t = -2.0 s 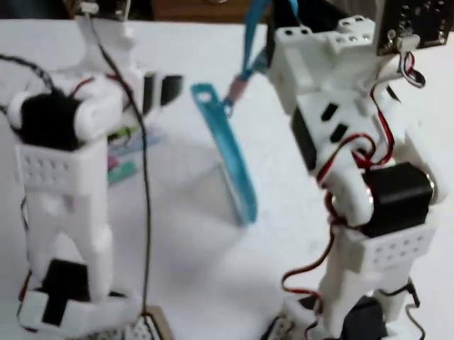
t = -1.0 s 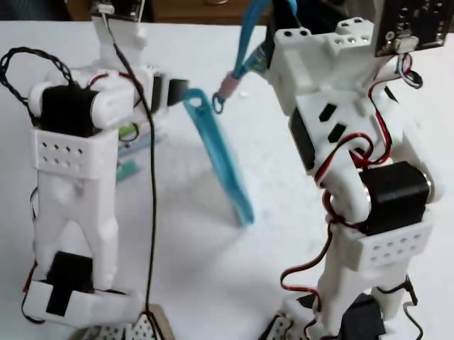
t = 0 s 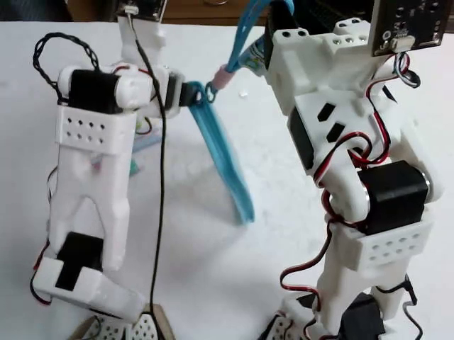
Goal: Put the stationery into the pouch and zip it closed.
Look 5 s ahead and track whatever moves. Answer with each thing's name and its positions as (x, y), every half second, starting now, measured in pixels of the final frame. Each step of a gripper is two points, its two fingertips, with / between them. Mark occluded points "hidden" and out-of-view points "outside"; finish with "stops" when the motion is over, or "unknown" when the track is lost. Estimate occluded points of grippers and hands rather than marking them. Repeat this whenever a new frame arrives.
blue-trimmed mesh zipper pouch: (217, 156) (222, 136) (223, 125) (199, 114) (147, 101) (54, 118) (13, 150) (13, 161) (13, 170) (13, 169) (17, 168)
green and white glue stick: (116, 175) hidden hidden hidden (116, 175) (116, 175) hidden hidden (114, 178) (118, 180) (147, 179)
left gripper: (199, 92)/(186, 96) (187, 83)/(180, 86) (183, 78)/(177, 81) (154, 77)/(148, 80) (98, 76)/(92, 79) (8, 106)/(4, 103) outside outside outside outside outside
right gripper: (277, 1)/(288, 0) (350, 10)/(361, 8) (419, 31)/(428, 28) (425, 57)/(434, 54) (377, 75)/(387, 73) (205, 138)/(252, 128) (143, 205)/(162, 172) (128, 197)/(139, 165) (117, 190)/(121, 160) (130, 189)/(129, 169) (157, 188)/(157, 171)

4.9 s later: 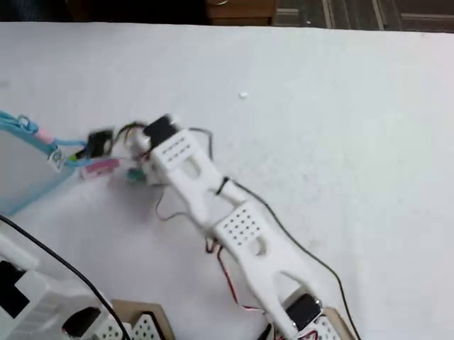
blue-trimmed mesh zipper pouch: (16, 166) (22, 173) (26, 182) (26, 190) stops
green and white glue stick: (138, 175) (183, 194) (209, 208) (209, 212) hidden hidden (103, 150) (27, 136) (31, 145) (33, 176) hidden
right gripper: (148, 184)/(148, 167) (194, 203)/(195, 186) (223, 218)/(223, 197) (214, 222)/(215, 199) (200, 215)/(201, 198) (170, 191)/(182, 174) (86, 150)/(114, 135) (9, 126)/(40, 115) (14, 134)/(44, 124) (22, 157)/(75, 122) (50, 161)/(98, 126)

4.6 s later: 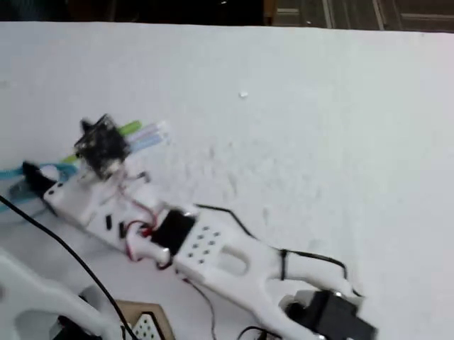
cream white pen: (124, 142) (124, 142) (124, 142) (129, 145) (150, 163) (172, 180) hidden hidden hidden hidden hidden
light blue pen: (124, 150) (124, 150) (124, 150) (125, 153) (127, 166) (129, 179) (129, 179) (129, 178) (130, 167) stops
pink eraser: hidden hidden hidden (107, 166) (108, 172) (109, 178) stops
right gripper: (24, 163)/(83, 121) (56, 161)/(101, 127) (88, 159)/(120, 133) (119, 160)/(138, 141) (144, 173)/(156, 157) (169, 186)/(174, 172) (156, 188)/(163, 170) (144, 191)/(152, 169) (150, 181)/(155, 169) (172, 159)/(179, 150) (175, 127)/(183, 119)

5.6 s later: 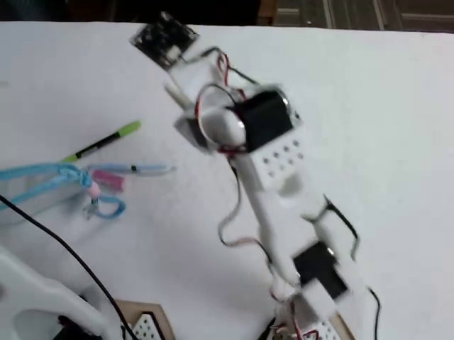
cream white pen: (197, 124) (213, 177) (152, 171) (91, 164) (31, 158) (32, 172) (34, 177) (40, 178) hidden hidden hidden
right gripper: (187, 119)/(197, 112) (195, 157)/(212, 148) (133, 155)/(151, 143) (72, 152)/(89, 138) (10, 149)/(28, 132) (16, 166)/(34, 151) (17, 172)/(32, 155) (16, 174)/(35, 146) (30, 154)/(74, 106) (171, 113)/(216, 106) (145, 181)/(156, 156)

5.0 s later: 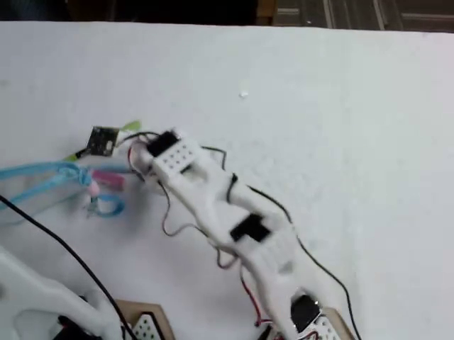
light blue pen: (132, 169) (132, 170) (186, 174) (229, 194) (232, 219) (228, 216) (229, 213) (229, 201) (230, 191) (165, 157) (82, 126)
right gripper: (145, 181)/(156, 156) (150, 178)/(153, 163) (201, 181)/(204, 170) (242, 201)/(246, 189) (233, 223)/(238, 206) (198, 213)/(205, 194) (196, 203)/(201, 191) (205, 182)/(212, 174) (222, 159)/(231, 156) (169, 120)/(179, 118) (96, 85)/(108, 80)

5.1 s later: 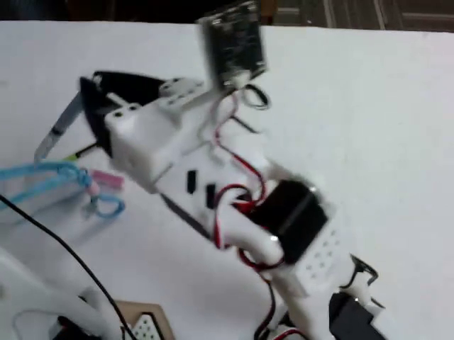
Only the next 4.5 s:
light blue pen: (65, 120) (56, 141) hidden hidden hidden hidden hidden hidden hidden hidden
right gripper: (81, 78)/(94, 73) (59, 111)/(72, 106) (29, 187)/(49, 171) (45, 168)/(100, 129) (93, 145)/(136, 127) (107, 192)/(131, 166) (112, 199)/(131, 172) (129, 175)/(148, 153) (124, 179)/(139, 157) (111, 193)/(122, 170)

